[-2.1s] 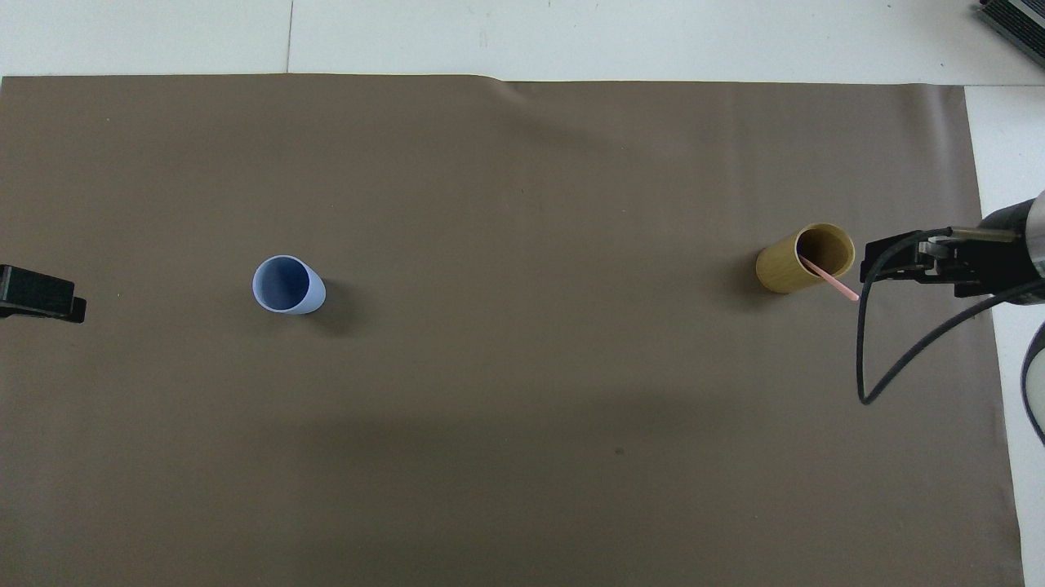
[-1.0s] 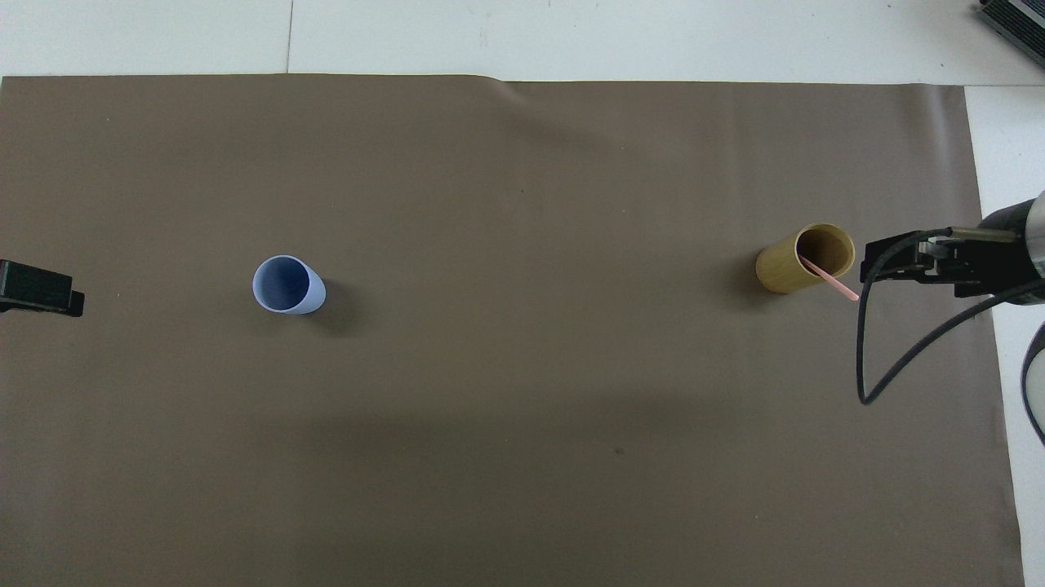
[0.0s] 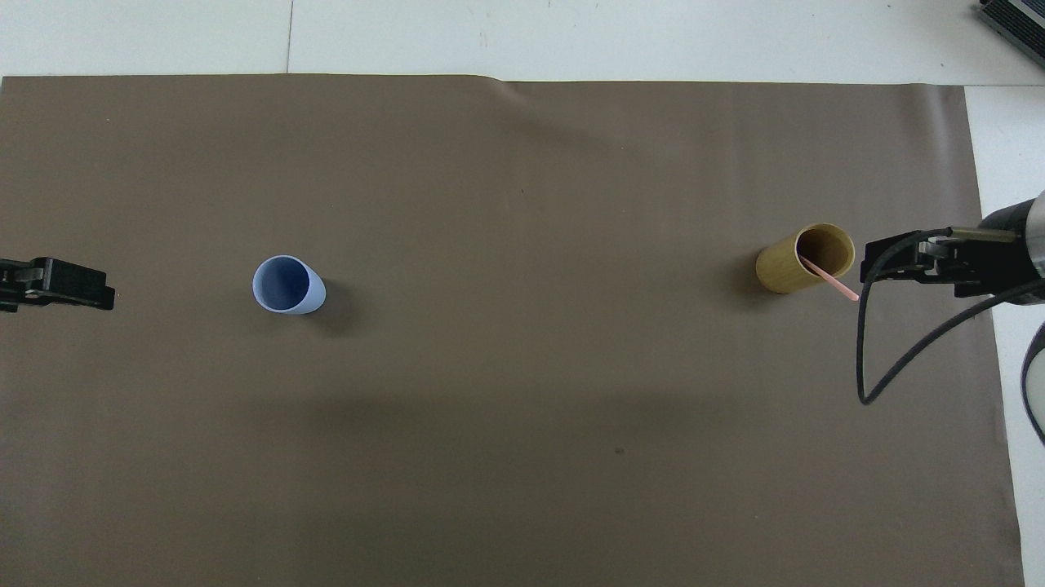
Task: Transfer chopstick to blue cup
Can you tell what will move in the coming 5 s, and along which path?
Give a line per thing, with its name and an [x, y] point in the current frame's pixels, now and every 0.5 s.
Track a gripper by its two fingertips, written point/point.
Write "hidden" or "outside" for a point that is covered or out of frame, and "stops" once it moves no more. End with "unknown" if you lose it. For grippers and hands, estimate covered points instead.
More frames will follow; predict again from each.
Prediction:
blue cup: [289, 285] [289, 285] [289, 285] [289, 285] [289, 285] [304, 269] [354, 244] [493, 272] [535, 296] stops
robot's left gripper: [100, 297]/[8, 301] [139, 293]/[56, 296] [203, 283]/[130, 286] [269, 279]/[205, 286] [273, 288]/[229, 296] [261, 283]/[258, 284] [328, 248]/[324, 249] [486, 281]/[483, 283] [510, 303]/[507, 304] [519, 308]/[506, 311] [521, 282]/[459, 299]
robot's right gripper: [958, 285]/[868, 273] [958, 285]/[868, 273] [958, 285]/[868, 273] [958, 285]/[868, 273] [958, 285]/[868, 273] [958, 285]/[868, 273] [958, 285]/[868, 273] [958, 285]/[868, 273] [958, 280]/[869, 268] [934, 261]/[855, 254] [877, 291]/[813, 294]

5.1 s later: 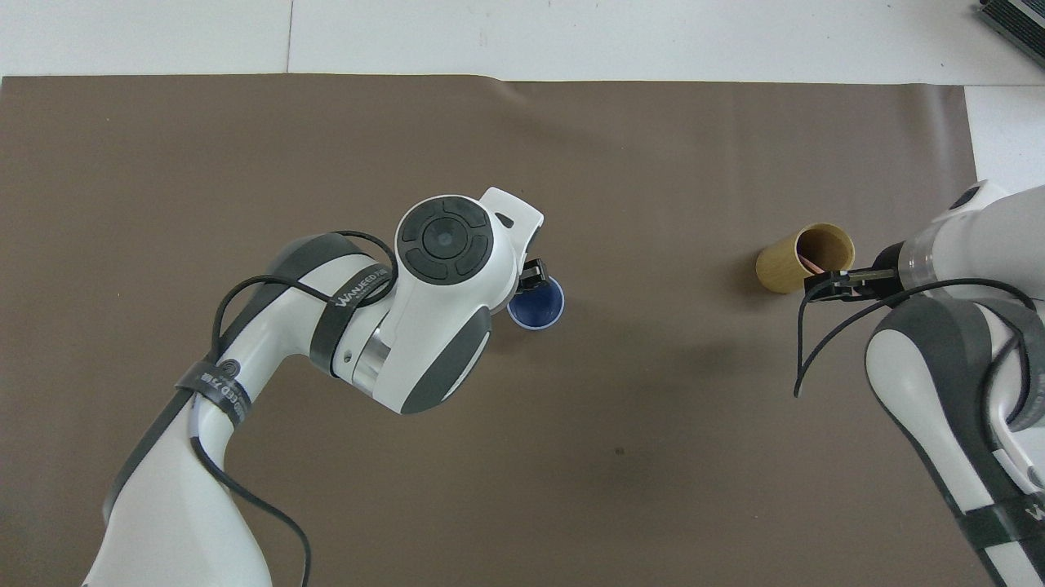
pink chopstick: [823, 274] [823, 272] [835, 262] [801, 259] [669, 278] [584, 291] [548, 301] [546, 299] [549, 297] [552, 311] [552, 311]
robot's left gripper: [502, 273]/[438, 293] [341, 252]/[265, 266] [184, 255]/[104, 256] [114, 280]/[20, 279] [103, 300]/[6, 298] [102, 305]/[4, 302] stops
robot's right gripper: [869, 296]/[816, 299] [848, 286]/[842, 287] [885, 277]/[878, 277] [856, 278]/[848, 278] [662, 297]/[654, 294] [550, 325]/[543, 321] [550, 316]/[544, 312] [555, 301]/[549, 297] [587, 294]/[545, 269] [672, 242]/[598, 215] [858, 261]/[765, 249]

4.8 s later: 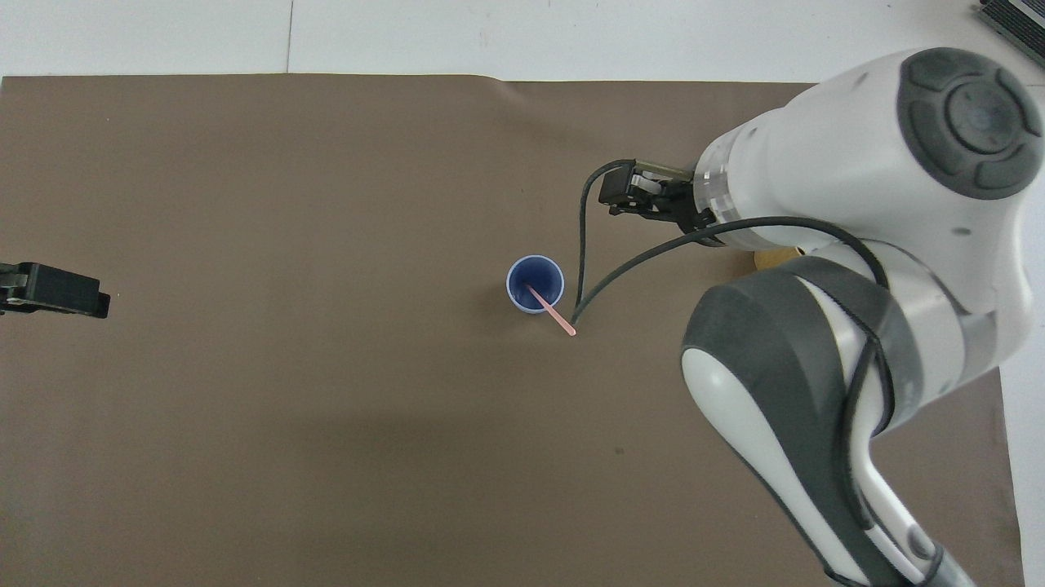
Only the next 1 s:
robot's right gripper: [792, 240]/[706, 223] [956, 285]/[859, 277] [969, 282]/[872, 277]

